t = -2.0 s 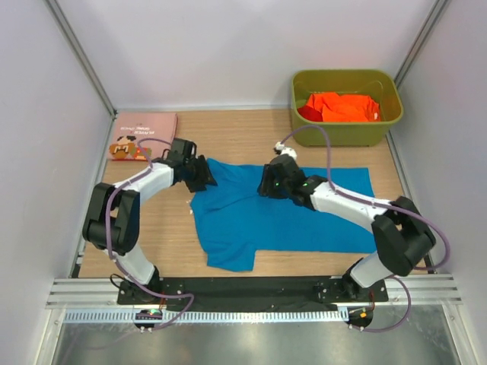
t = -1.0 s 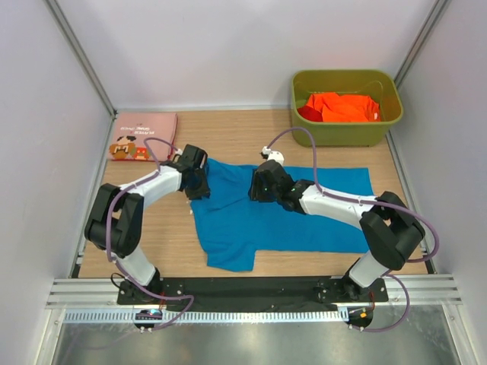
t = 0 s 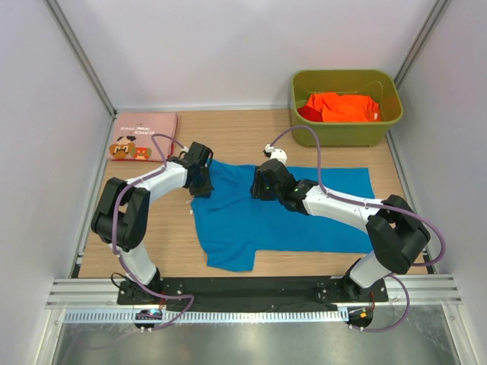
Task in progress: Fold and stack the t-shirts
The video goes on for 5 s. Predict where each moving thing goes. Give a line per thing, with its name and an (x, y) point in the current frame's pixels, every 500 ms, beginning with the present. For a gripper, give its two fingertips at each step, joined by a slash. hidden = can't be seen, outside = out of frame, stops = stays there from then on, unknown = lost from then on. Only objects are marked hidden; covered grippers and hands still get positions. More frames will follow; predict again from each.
robot's left gripper: (209, 196)/(209, 196) (205, 198)/(208, 197) (207, 198)/(207, 198) (207, 192)/(207, 192) (211, 202)/(211, 202) (211, 208)/(211, 208) (208, 216)/(209, 216) (210, 161)/(216, 158) (200, 173)/(205, 170) (202, 157)/(209, 153) (197, 180)/(208, 176)
robot's right gripper: (251, 190)/(260, 190) (252, 191)/(261, 191) (252, 191)/(261, 191) (256, 191)/(264, 191) (258, 190)/(267, 190) (260, 192)/(268, 192) (260, 192)/(269, 192) (270, 192)/(278, 192) (297, 183)/(304, 186) (309, 175)/(316, 179) (277, 188)/(288, 189)

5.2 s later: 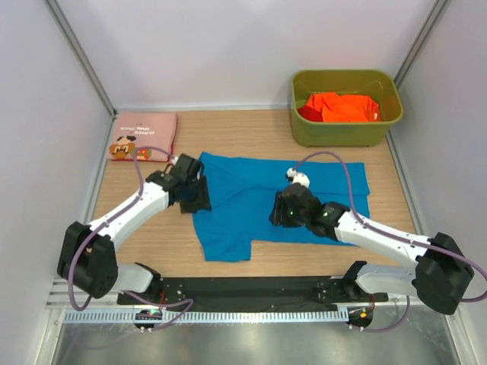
robot's left gripper: (198, 210)/(210, 207) (196, 242)/(207, 237) (202, 247)/(212, 241) (204, 252)/(215, 247) (199, 244)/(211, 239) (215, 235)/(227, 236) (229, 235)/(241, 241) (224, 227)/(235, 234) (207, 209)/(219, 213) (210, 217)/(222, 222) (209, 221)/(218, 225)
robot's right gripper: (271, 218)/(281, 218) (250, 258)/(260, 255) (251, 258)/(254, 257) (249, 248)/(249, 248) (245, 216)/(245, 216) (236, 206)/(236, 206) (248, 189)/(255, 191) (285, 173)/(292, 177) (288, 179)/(295, 182) (288, 180)/(295, 183) (292, 181)/(299, 184)

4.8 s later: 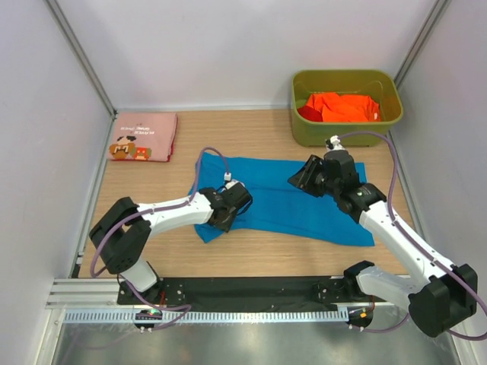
blue t-shirt: (278, 199) (278, 199) (278, 199) (278, 199) (278, 199) (278, 199) (278, 198) (278, 197) (278, 194) (278, 189) (277, 187)
robot's left gripper: (211, 221)/(222, 226) (208, 218)/(216, 222) (206, 215)/(213, 218) (210, 213)/(210, 213) (213, 208)/(213, 208) (211, 207)/(211, 207) (209, 207)/(209, 207) (205, 209)/(205, 209) (205, 194)/(205, 194) (207, 171)/(207, 171) (201, 172)/(201, 172)
robot's right gripper: (289, 180)/(296, 183) (303, 188)/(310, 192) (312, 191)/(320, 196) (321, 195)/(332, 203) (362, 210)/(370, 224) (362, 238)/(367, 247) (371, 235)/(374, 244) (370, 237)/(372, 244) (374, 231)/(374, 231) (371, 213)/(371, 213) (364, 203)/(365, 204)

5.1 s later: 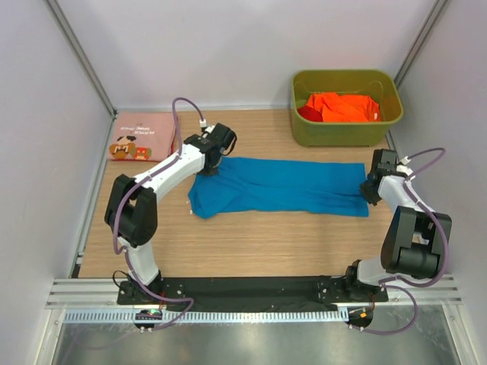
robot's left gripper: (202, 173)/(202, 173) (204, 177)/(204, 177) (215, 167)/(215, 167) (227, 159)/(227, 159) (225, 156)/(231, 158) (203, 172)/(214, 172) (194, 202)/(205, 201) (186, 188)/(197, 186) (204, 178)/(213, 176) (205, 165)/(211, 163) (208, 144)/(217, 142)
robot's right gripper: (365, 197)/(367, 199) (365, 195)/(370, 201) (356, 186)/(362, 192) (354, 185)/(359, 191) (351, 184)/(357, 191) (327, 188)/(334, 193) (343, 202)/(351, 207) (352, 204)/(359, 211) (339, 187)/(347, 193) (343, 169)/(352, 176) (333, 185)/(343, 194)

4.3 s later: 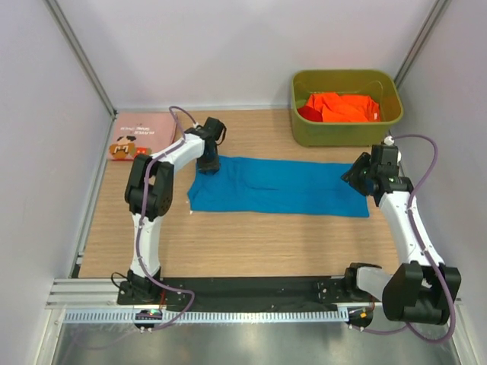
blue t-shirt: (277, 186) (275, 182) (273, 178) (271, 174) (271, 175) (272, 177) stops
robot's left gripper: (207, 173)/(213, 173) (208, 141)/(216, 140) (208, 127)/(219, 124) (202, 162)/(212, 159) (201, 166)/(210, 162) (203, 154)/(212, 151) (204, 154)/(214, 150) (208, 161)/(219, 157) (207, 145)/(218, 141) (202, 145)/(213, 141) (207, 159)/(217, 154)
robot's right gripper: (342, 177)/(351, 183) (336, 177)/(346, 186) (331, 203)/(341, 210) (345, 205)/(353, 212) (348, 209)/(348, 209) (341, 227)/(342, 228) (331, 200)/(339, 208) (328, 206)/(338, 211) (319, 219)/(329, 226) (309, 205)/(325, 208) (306, 214)/(322, 218)

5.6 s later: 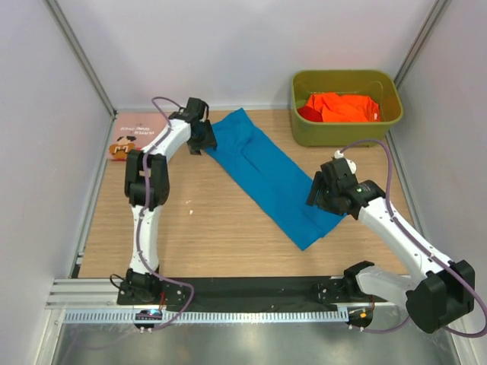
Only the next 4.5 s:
blue t-shirt: (271, 179) (271, 179) (271, 179) (271, 179) (271, 179) (263, 185) (255, 191) (247, 196) (243, 198) (243, 198)
robot's left gripper: (204, 152)/(215, 148) (240, 189)/(253, 188) (276, 223)/(286, 219) (289, 226)/(298, 222) (288, 238)/(295, 234) (289, 237)/(290, 237) (258, 247)/(258, 247) (219, 257)/(220, 257) (196, 209)/(207, 204) (212, 174)/(223, 167)
robot's right gripper: (308, 202)/(325, 208) (315, 192)/(334, 197) (334, 191)/(354, 197) (343, 192)/(363, 199) (350, 194)/(370, 201) (349, 194)/(370, 201) (348, 194)/(369, 201) (335, 197)/(354, 202) (296, 171)/(312, 177) (249, 157)/(259, 158)

